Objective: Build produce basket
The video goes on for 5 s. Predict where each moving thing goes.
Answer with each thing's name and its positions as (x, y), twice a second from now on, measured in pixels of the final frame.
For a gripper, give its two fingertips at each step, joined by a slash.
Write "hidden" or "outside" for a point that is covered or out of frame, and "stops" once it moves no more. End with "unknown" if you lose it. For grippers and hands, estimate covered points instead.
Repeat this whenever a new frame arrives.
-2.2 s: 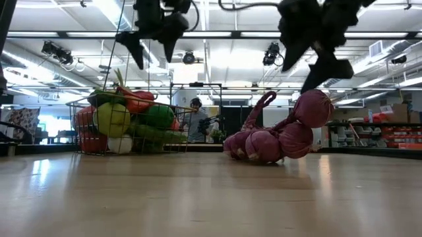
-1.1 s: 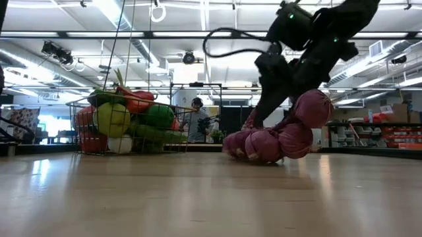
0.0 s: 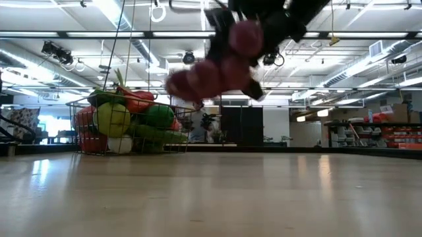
bunch of red onions: (216, 67) (177, 26) (153, 45) (143, 57) (135, 67) (136, 67) (136, 79) (140, 90) stops
robot's right gripper: (200, 84)/(212, 102) (164, 25)/(172, 44) (142, 42)/(149, 58) (129, 56)/(135, 75) (128, 47)/(135, 77) (131, 35)/(136, 66) (137, 34)/(142, 62) (135, 58)/(145, 84) (145, 43)/(153, 68) (187, 24)/(192, 41) outside/(256, 4)

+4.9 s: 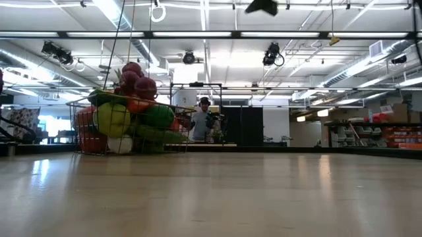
robot's left gripper: outside outside outside outside outside (121, 28)/(121, 27) (115, 46)/(115, 46) (110, 63)/(110, 63) (116, 69)/(116, 68) (116, 70)/(116, 70) (116, 72)/(116, 72)
robot's right gripper: outside/(242, 14) (297, 3)/(297, 8) (319, 3)/(319, 3) (334, 7)/(334, 7) (353, 23)/(353, 23) (360, 18)/(360, 18) (360, 32)/(360, 32) (357, 42)/(357, 42) (327, 64)/(327, 64) (318, 67)/(318, 68) (322, 61)/(322, 62)

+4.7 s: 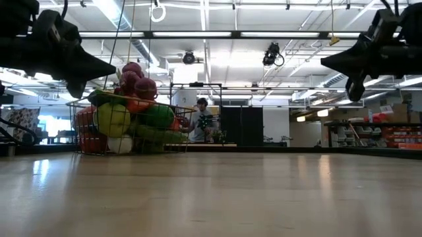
robot's left gripper: (116, 72)/(116, 71) (117, 73)/(117, 72) (118, 68)/(118, 67) (118, 68)/(118, 67) (118, 62)/(117, 60) (112, 72)/(111, 71) (112, 71)/(111, 70) (112, 71)/(111, 70) (112, 72)/(111, 70) (112, 70)/(111, 69) (108, 45)/(107, 44)
robot's right gripper: (320, 64)/(320, 65) (322, 64)/(322, 64) (329, 56)/(328, 57) (325, 59)/(324, 59) (321, 64)/(320, 65) (321, 68)/(320, 69) (320, 64)/(320, 65) (320, 64)/(320, 65) (321, 65)/(320, 66) (327, 90)/(326, 91) (327, 75)/(326, 76)

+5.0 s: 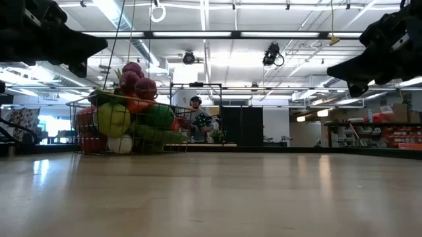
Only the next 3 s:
robot's right gripper: (327, 75)/(326, 76) (329, 58)/(328, 59) stops

